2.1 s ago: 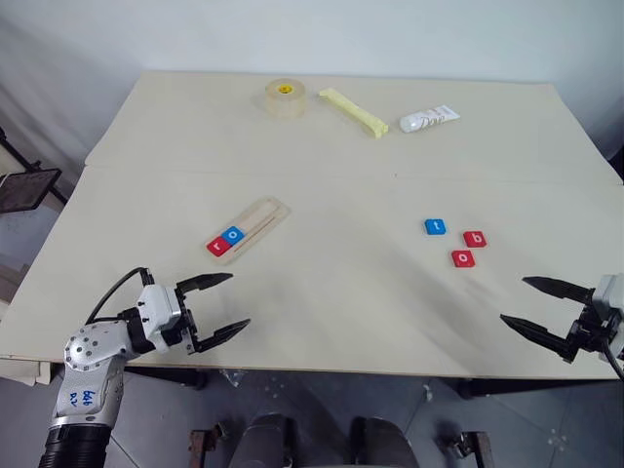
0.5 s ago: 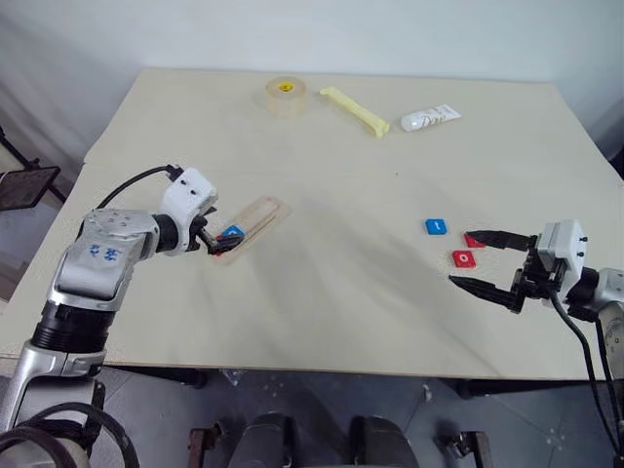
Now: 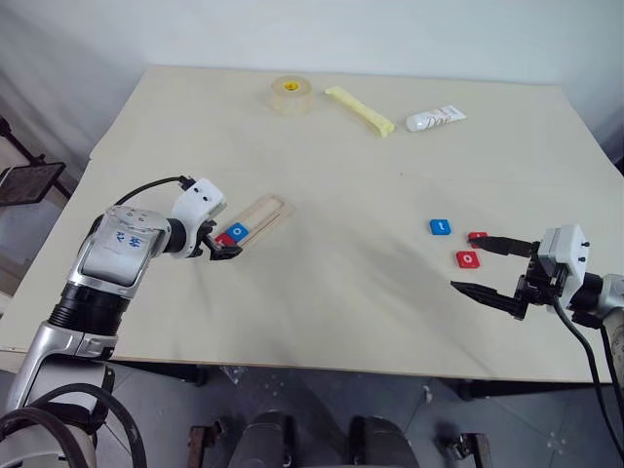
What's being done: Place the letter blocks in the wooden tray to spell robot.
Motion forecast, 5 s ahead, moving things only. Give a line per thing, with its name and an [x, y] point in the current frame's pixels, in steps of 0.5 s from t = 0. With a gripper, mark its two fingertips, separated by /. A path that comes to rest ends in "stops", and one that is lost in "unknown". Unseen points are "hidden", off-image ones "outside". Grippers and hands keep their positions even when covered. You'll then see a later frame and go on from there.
wooden tray: [252, 227] [253, 227] [254, 227] [275, 226] [332, 244] [384, 279] [395, 290] [393, 290] stops
red letter r block: [223, 243] [225, 242] [226, 242] [246, 239] [298, 250] [344, 274] [354, 281] stops
blue letter o block: [237, 232] [237, 232] [239, 232] [261, 230] [317, 246] [365, 274] [374, 283] stops
left gripper: [216, 224]/[243, 250] [217, 227]/[245, 251] [217, 231]/[246, 255] [235, 232]/[261, 254] [288, 244]/[309, 269] [338, 266]/[350, 296] [349, 264]/[357, 296] [335, 221]/[343, 265] [308, 211]/[317, 261] [297, 253]/[302, 302] [294, 257]/[297, 307]
right gripper: [468, 240]/[450, 283] [468, 239]/[450, 282] [469, 238]/[451, 281] [472, 236]/[453, 279] [488, 249]/[468, 292] [508, 273]/[487, 316] [518, 281]/[492, 323] [524, 266]/[490, 300] [528, 269]/[490, 290] [530, 277]/[492, 295] [538, 271]/[499, 288]

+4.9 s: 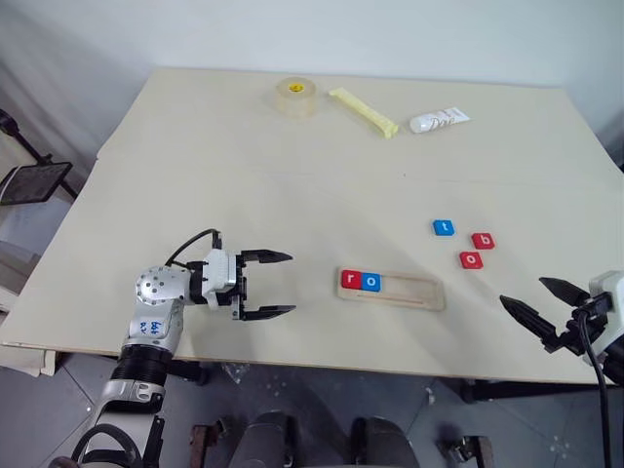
red letter b block: [483, 241] [483, 241] [484, 241] [480, 239] [477, 257] [474, 274] [471, 290] [474, 292] [474, 292] [474, 292] [464, 289]
left gripper: [293, 257]/[296, 307] [294, 257]/[297, 307] [302, 260]/[307, 311] [305, 259]/[312, 310] [303, 259]/[308, 309] [302, 258]/[305, 307] [301, 257]/[304, 306] [301, 258]/[303, 307] [301, 260]/[304, 309] stops
right gripper: [538, 278]/[500, 296] [536, 243]/[495, 256] [510, 228]/[473, 236] [501, 230]/[465, 239] [494, 250]/[464, 257] [486, 270]/[462, 275] [486, 285]/[455, 290] [493, 284]/[455, 294] [490, 278]/[471, 309] [482, 276]/[473, 314] [468, 274]/[462, 310]

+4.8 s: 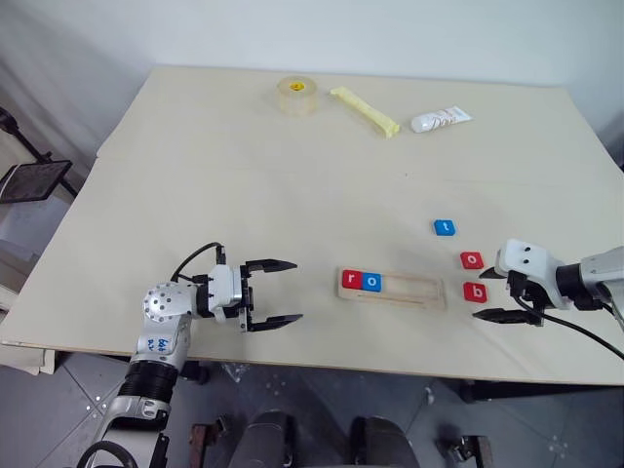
red letter b block: [475, 292] [448, 284] [422, 275] [397, 281] [397, 281] [392, 284] stops
left gripper: [297, 265]/[303, 315] [300, 262]/[306, 312] [303, 260]/[308, 309] [304, 260]/[308, 310] [303, 260]/[308, 310] [304, 258]/[311, 308] [305, 259]/[311, 309] [306, 260]/[311, 310] [303, 261]/[309, 311] [304, 259]/[311, 309] [304, 254]/[309, 302]
right gripper: [479, 277]/[472, 315] [453, 271]/[446, 302] [427, 265]/[421, 289] [402, 270]/[398, 292] [401, 270]/[399, 291] [395, 267]/[395, 303] [398, 269]/[398, 291] [402, 272]/[401, 279] [394, 274]/[393, 279] [440, 262]/[433, 282] [538, 263]/[506, 292]

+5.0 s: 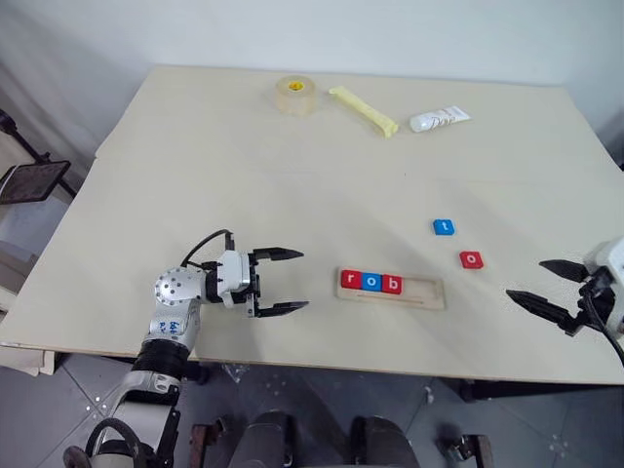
red letter o block: [471, 259] [471, 260] [472, 260] [473, 261] [475, 260] [475, 277] [475, 294] [473, 293] [474, 293] [472, 293] [463, 287]
right gripper: [538, 263]/[506, 292] [525, 259]/[492, 283] [512, 254]/[478, 275] [492, 253]/[456, 264] [486, 256]/[457, 260] [487, 274]/[463, 275] [491, 291]/[458, 290] [493, 284]/[469, 314] [476, 275]/[472, 315] [471, 279]/[470, 308] [463, 277]/[462, 298]

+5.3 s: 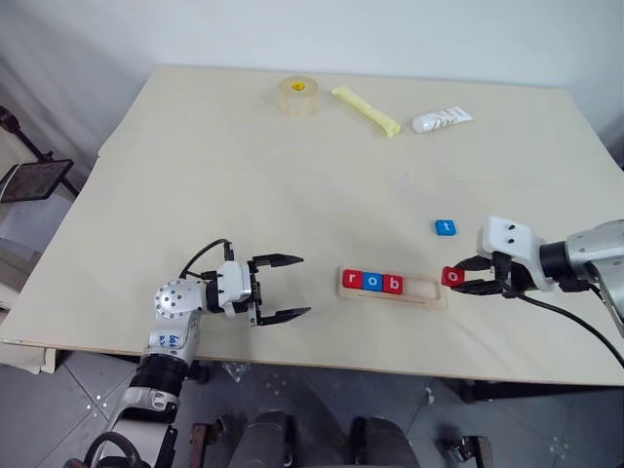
red letter o block: [452, 277] [420, 284] [414, 285] [412, 287] stops
blue letter t block: [446, 227] [446, 227] [446, 227] [445, 227] [443, 227] [440, 226] [447, 232] [463, 245] [478, 259] [495, 281] [482, 290]
right gripper: [453, 267]/[450, 289] [420, 273]/[418, 294] [414, 273]/[413, 298] [425, 258]/[419, 297] [498, 228]/[468, 258] [510, 233]/[474, 253] [477, 222]/[444, 233] [484, 237]/[454, 244] [491, 252]/[464, 254] [505, 274]/[479, 273] [501, 282]/[466, 280]

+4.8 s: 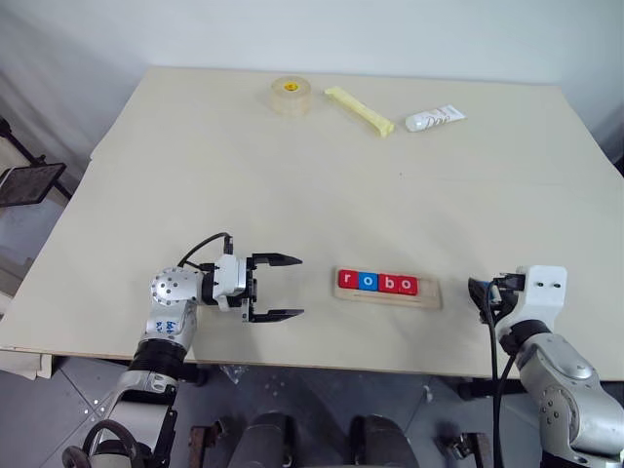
blue letter t block: [487, 291] [475, 290] [474, 290] [476, 291] [479, 292] [462, 291] [445, 290] [435, 288] [429, 289] stops
left gripper: [302, 261]/[304, 311] [303, 260]/[305, 310] [306, 263]/[308, 313] [303, 268]/[308, 318] [303, 265]/[309, 315] [305, 263]/[311, 313] [307, 261]/[312, 312] [306, 263]/[312, 312] [307, 263]/[314, 312] [295, 253]/[305, 300] [255, 237]/[268, 281]
right gripper: [500, 279]/[469, 279] [502, 287]/[461, 283] [485, 284]/[461, 317] [479, 271]/[467, 307] [477, 278]/[470, 305] [459, 278]/[455, 303] [441, 279]/[440, 301] [430, 277]/[428, 298] [421, 273]/[420, 305] [457, 261]/[450, 304] [518, 282]/[508, 325]

